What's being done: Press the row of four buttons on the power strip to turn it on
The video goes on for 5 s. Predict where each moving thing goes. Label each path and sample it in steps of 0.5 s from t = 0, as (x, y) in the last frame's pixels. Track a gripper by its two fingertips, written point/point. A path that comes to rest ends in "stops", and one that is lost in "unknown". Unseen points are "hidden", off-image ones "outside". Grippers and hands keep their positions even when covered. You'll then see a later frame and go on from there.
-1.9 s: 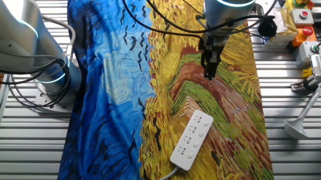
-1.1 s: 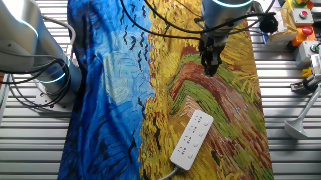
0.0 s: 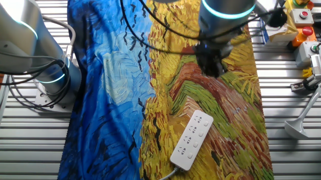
black robot gripper: (210, 75)/(215, 77) (205, 107)/(210, 109) (204, 116)/(209, 119) (201, 122)/(205, 124) (194, 136)/(199, 138) (189, 144)/(194, 146) (189, 145)/(193, 147) (188, 147)/(193, 149) (188, 150)/(192, 152) (188, 152)/(192, 154) (188, 153)/(193, 155)

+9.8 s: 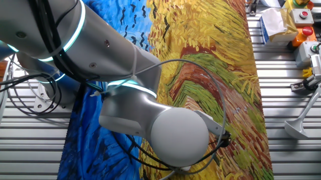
black robot gripper: (187, 154)/(192, 156) (187, 153)/(191, 155) (187, 152)/(191, 154) (187, 151)/(191, 153) (187, 150)/(192, 152) (187, 148)/(192, 150) (188, 147)/(193, 150) stops

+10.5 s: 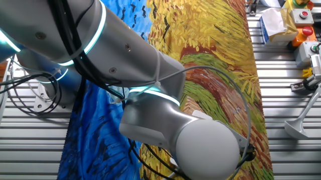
black robot gripper: (195, 147)/(199, 149) (195, 147)/(199, 150) (195, 147)/(199, 149) (195, 146)/(199, 148) (194, 146)/(199, 148) (193, 148)/(197, 150) (190, 147)/(195, 149) (189, 146)/(193, 148) (190, 146)/(194, 148) (188, 144)/(193, 146) (188, 143)/(193, 145)

